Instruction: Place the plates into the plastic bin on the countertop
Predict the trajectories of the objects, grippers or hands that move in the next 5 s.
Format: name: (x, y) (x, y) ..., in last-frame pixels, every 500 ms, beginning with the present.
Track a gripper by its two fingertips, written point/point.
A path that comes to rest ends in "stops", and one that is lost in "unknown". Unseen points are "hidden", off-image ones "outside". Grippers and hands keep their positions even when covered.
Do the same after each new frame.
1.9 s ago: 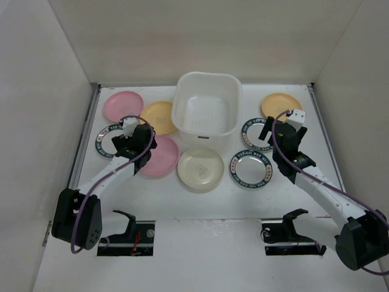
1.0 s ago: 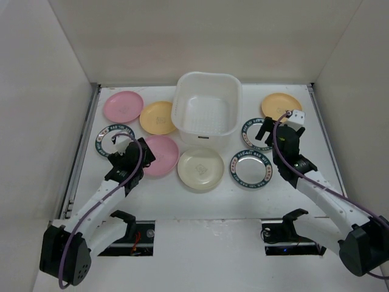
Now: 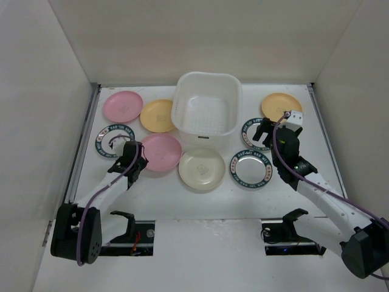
pink plate: (160, 152) (160, 126) (184, 99) (206, 96) (210, 110) (209, 113) (208, 113) (208, 113) (208, 113) hidden (208, 113)
cream plate: (202, 169) (203, 169) (203, 169) (203, 169) (203, 169) (203, 169) (203, 169) (200, 171) (192, 189) (207, 126) (207, 108)
robot's left gripper: (140, 162)/(141, 161) (125, 150)/(126, 149) (163, 99)/(164, 99) (187, 91)/(189, 90) (188, 106)/(193, 106) (190, 92)/(211, 94) (143, 136)/(167, 132) (128, 157)/(150, 149) (120, 162)/(140, 150) (118, 165)/(137, 152) (118, 165)/(136, 152)
robot's right gripper: (259, 126)/(280, 131) (258, 127)/(279, 132) (258, 128)/(278, 133) (255, 130)/(276, 134) (252, 131)/(273, 135) (227, 146)/(247, 145) (221, 167)/(234, 167) (217, 180)/(224, 180) (214, 184)/(214, 184) (235, 124)/(235, 124) (232, 91)/(232, 91)

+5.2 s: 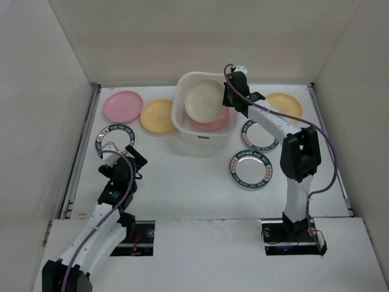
cream plate: (206, 101) (208, 112) stops
green-rimmed white plate: (115, 141) (115, 141) (115, 141) (115, 141) (118, 140) (127, 139) (155, 104) (197, 94) (206, 107) (210, 114) (210, 114)
robot's left gripper: (119, 166)/(137, 153) (118, 168)/(136, 154) (111, 169)/(122, 151) (112, 167)/(115, 150) (116, 151)/(116, 146) (124, 153)/(124, 152) (145, 115)/(145, 114) (185, 100)/(186, 99) (194, 115)/(196, 115) (191, 114)/(211, 114) (180, 116)/(202, 117)
robot's right gripper: (228, 99)/(228, 99) (221, 102)/(231, 102) (231, 101)/(248, 102) (233, 119)/(249, 118) (234, 119)/(250, 119) (237, 118)/(253, 117) (242, 119)/(259, 119) (252, 125)/(269, 128) (260, 132)/(276, 138) (262, 148)/(276, 155) (265, 167)/(275, 179)

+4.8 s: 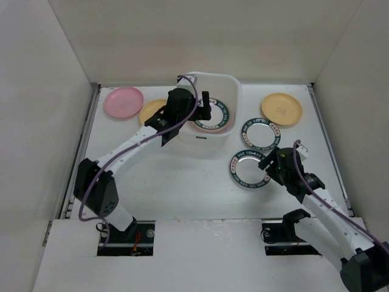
green-rimmed white plate: (251, 169) (251, 169) (251, 169) (246, 162) (248, 157) (248, 112) (222, 100) (209, 107) (211, 114) stops
robot's left gripper: (188, 107)/(210, 108) (169, 123)/(191, 123) (165, 121)/(186, 120) (161, 123)/(182, 121) (148, 127)/(169, 122) (134, 141)/(155, 133) (129, 148)/(149, 139) (131, 152)/(147, 140) (134, 148)/(145, 135) (142, 134)/(148, 126) (147, 124)/(148, 123)
robot's right gripper: (260, 163)/(272, 172) (264, 179)/(272, 190) (260, 175)/(266, 185) (259, 176)/(259, 176) (265, 174)/(265, 174) (271, 134)/(271, 134) (232, 90)/(232, 90) (220, 104)/(223, 105) (214, 100)/(229, 103) (229, 113)/(246, 115) (236, 123)/(252, 124)

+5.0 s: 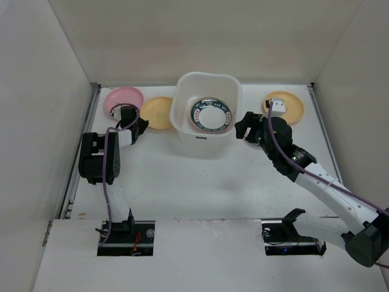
yellow plate: (160, 113) (149, 93) (185, 76) (210, 97) (211, 111) stops
green-rimmed white plate: (261, 131) (261, 131) (261, 131) (261, 131) (261, 131) (261, 131) (261, 130) (259, 128) (254, 97) (229, 88) (208, 103)
robot's left gripper: (147, 124)/(147, 123) (134, 107)/(135, 106) (162, 79)/(163, 78) (192, 98)/(194, 98) (185, 101)/(205, 101) (181, 97)/(204, 98) (155, 111)/(177, 108) (142, 131)/(163, 125) (131, 149)/(150, 138) (125, 152)/(142, 140) (117, 155)/(132, 139)
robot's right gripper: (236, 123)/(253, 124) (237, 124)/(254, 125) (246, 127)/(262, 129) (268, 130)/(283, 135) (268, 149)/(279, 159) (273, 148)/(279, 160) (267, 139)/(270, 146) (267, 139)/(267, 139) (284, 107)/(284, 107) (238, 92)/(238, 92) (220, 105)/(222, 106)

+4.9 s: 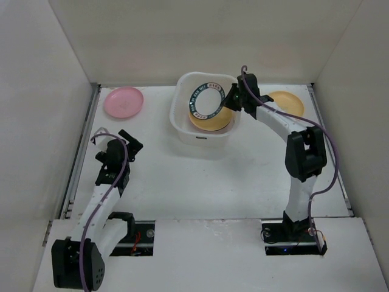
green-rimmed white plate: (207, 101) (211, 111) (212, 114) (212, 114) (212, 114) (212, 114) (212, 114) hidden hidden hidden hidden
pink plate: (124, 102) (124, 102) (124, 102) (124, 102) (127, 95) (180, 82) (209, 100) (211, 110) stops
robot's left gripper: (119, 154)/(134, 139) (115, 148)/(126, 131) (117, 132)/(123, 116) (117, 118)/(119, 111) (117, 121)/(117, 119) (162, 84)/(163, 83) (192, 102)/(193, 101) (187, 107)/(207, 107) (177, 104)/(200, 104) (152, 129)/(175, 127) (133, 138)/(157, 134)
robot's right gripper: (222, 104)/(223, 104) (217, 106)/(227, 109) (226, 116)/(238, 118) (233, 116)/(245, 118) (241, 115)/(252, 118) (256, 120)/(267, 124) (271, 123)/(282, 130) (283, 125)/(293, 135) (288, 131)/(293, 143) (288, 117)/(290, 128) (288, 120)/(288, 120)

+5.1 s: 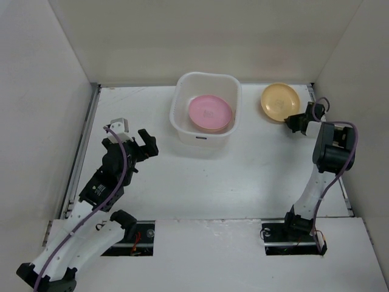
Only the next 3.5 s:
yellow plate: (280, 102) (229, 74) (202, 94) (208, 105) (210, 111) stops
robot's left gripper: (130, 142)/(154, 137) (130, 150)/(153, 144) (130, 158)/(153, 152) (129, 159)/(152, 153) (129, 161)/(152, 154) (125, 165)/(148, 158) (125, 161)/(148, 154) (125, 160)/(148, 153)
robot's right gripper: (286, 121)/(286, 121) (245, 90)/(245, 90) (224, 100)/(224, 100) (225, 103)/(230, 104) (220, 99)/(241, 102) (263, 133)/(285, 140) (282, 141)/(302, 152) (274, 143)/(294, 153)

